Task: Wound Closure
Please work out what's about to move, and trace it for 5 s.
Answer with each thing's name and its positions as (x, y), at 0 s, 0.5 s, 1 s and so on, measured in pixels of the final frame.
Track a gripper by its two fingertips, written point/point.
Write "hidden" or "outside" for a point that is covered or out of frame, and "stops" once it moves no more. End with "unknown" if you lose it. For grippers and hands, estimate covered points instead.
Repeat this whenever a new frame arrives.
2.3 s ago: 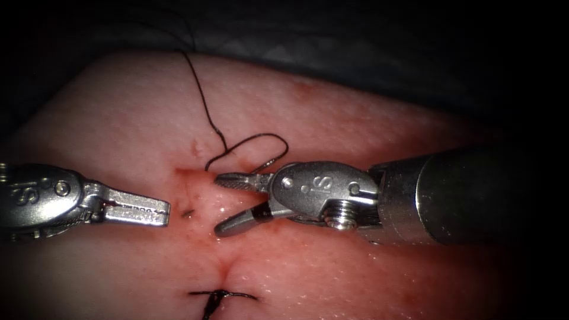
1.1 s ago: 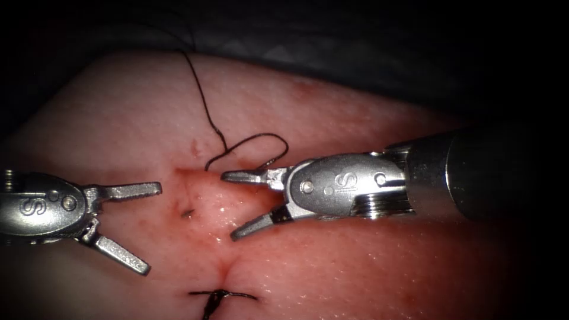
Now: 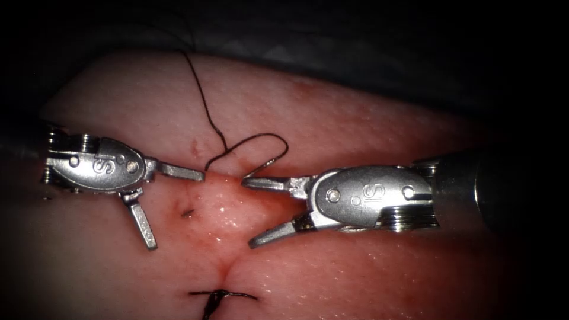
curved metal suture needle: (230, 190) (229, 193) (235, 189) (211, 185) (188, 182) (156, 166) (134, 127) (118, 65) hidden hidden (89, 147)
black suture thread: (222, 120) (222, 123) (225, 120) (219, 120) (212, 122) (207, 124) (206, 121) (205, 105) (194, 100) (191, 101) (183, 106)
left gripper: (204, 177)/(154, 248) (220, 203)/(176, 258) (220, 219)/(210, 232) (214, 203)/(206, 215) (205, 186)/(200, 195) (182, 158)/(178, 164) (148, 118)/(138, 133) (107, 55)/(93, 88) outside outside (78, 184)/(78, 215)
right gripper: (242, 182)/(249, 244) (241, 196)/(247, 258) (243, 204)/(249, 265) (246, 207)/(252, 268) (247, 211)/(254, 271) (243, 213)/(250, 271) (235, 213)/(241, 268) (229, 215)/(232, 264) (229, 217)/(230, 265) (229, 218)/(229, 266) (214, 212)/(211, 260)

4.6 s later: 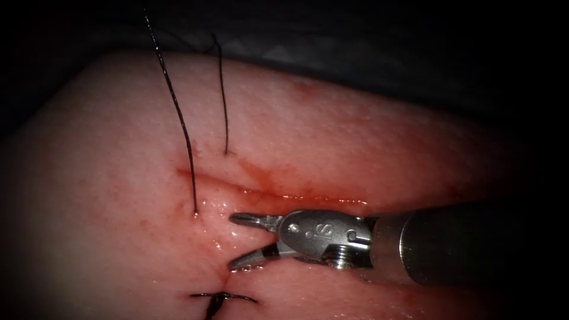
curved metal suture needle: hidden (89, 147) (90, 174) (91, 166) (89, 129) (70, 113) (46, 105) (31, 100) hidden hidden hidden
black suture thread: (191, 101) (181, 107) (179, 108) (179, 110) (168, 149) (158, 172) (148, 190) (148, 201) (157, 204) stops
left gripper: outside (78, 184)/(78, 215) (89, 216)/(89, 245) (94, 204)/(94, 233) (98, 156)/(99, 184) (75, 132)/(77, 160) (45, 117)/(47, 143) (28, 108)/(29, 133) outside outside outside
right gripper: (229, 219)/(229, 267) (210, 210)/(207, 259) (197, 185)/(191, 231) (189, 204)/(186, 220) (168, 269)/(166, 278) (158, 296)/(156, 302) (151, 311)/(150, 313) (176, 296)/(183, 319) (214, 235)/(231, 292) (193, 199)/(206, 251) (176, 211)/(185, 246)

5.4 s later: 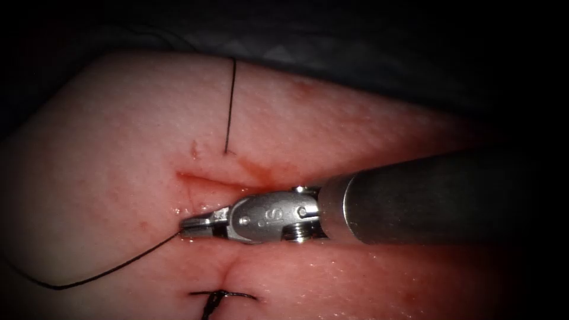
curved metal suture needle: hidden hidden hidden (64, 92) (68, 95) (73, 97) stops
black suture thread: (153, 202) (175, 189) (202, 170) (198, 170) stops
left gripper: outside outside (26, 103)/(32, 127) (72, 128)/(76, 151) (78, 131)/(82, 155) (84, 135)/(88, 158) stops
right gripper: (180, 224)/(181, 233) outside outside outside outside (269, 214)/(286, 283) (245, 212)/(262, 275) (201, 207)/(217, 261) (171, 216)/(185, 257) (170, 252)/(176, 273) (169, 276)/(171, 284)

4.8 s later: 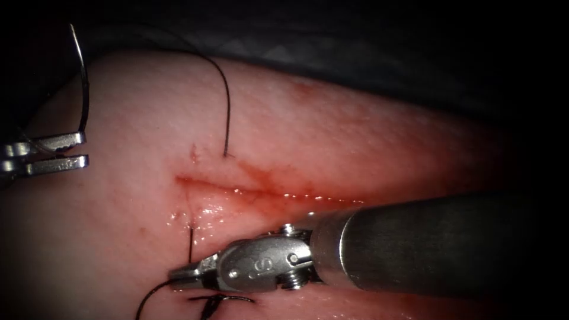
black suture thread: (196, 177) (200, 166) (215, 162) (216, 161) (216, 160) (216, 160) (215, 161) (213, 163) (212, 164) (210, 173) (204, 196)
right gripper: (169, 276)/(171, 284) outside outside outside (312, 228)/(336, 295) (277, 204)/(296, 261) (221, 198)/(237, 246) (180, 208)/(196, 254) (168, 221)/(179, 252) (172, 243)/(175, 251) outside

